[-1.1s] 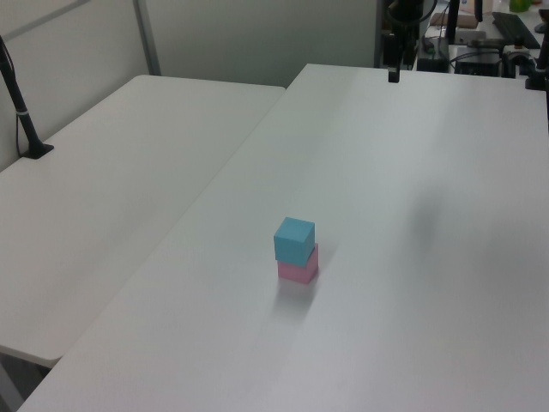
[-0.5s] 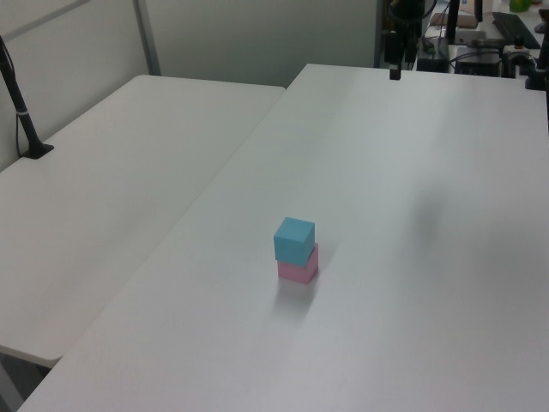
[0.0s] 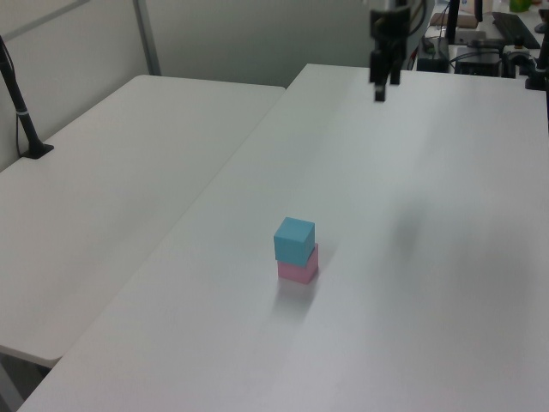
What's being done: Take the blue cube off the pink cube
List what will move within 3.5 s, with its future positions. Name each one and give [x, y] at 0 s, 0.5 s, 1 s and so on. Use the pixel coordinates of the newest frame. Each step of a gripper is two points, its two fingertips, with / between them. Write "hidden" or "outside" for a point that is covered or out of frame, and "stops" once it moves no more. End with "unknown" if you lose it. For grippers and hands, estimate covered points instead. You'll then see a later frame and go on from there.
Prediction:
blue cube: [294, 241] [294, 241] [294, 241] [295, 240] [297, 226] [300, 185] [331, 173] [345, 175]
black robot gripper: [379, 100]/[395, 84] [331, 171]/[352, 151] [303, 230]/[324, 207] [290, 243]/[309, 219] [293, 230]/[305, 213] [297, 188]/[309, 172] [327, 175]/[336, 162] [333, 167]/[345, 146]

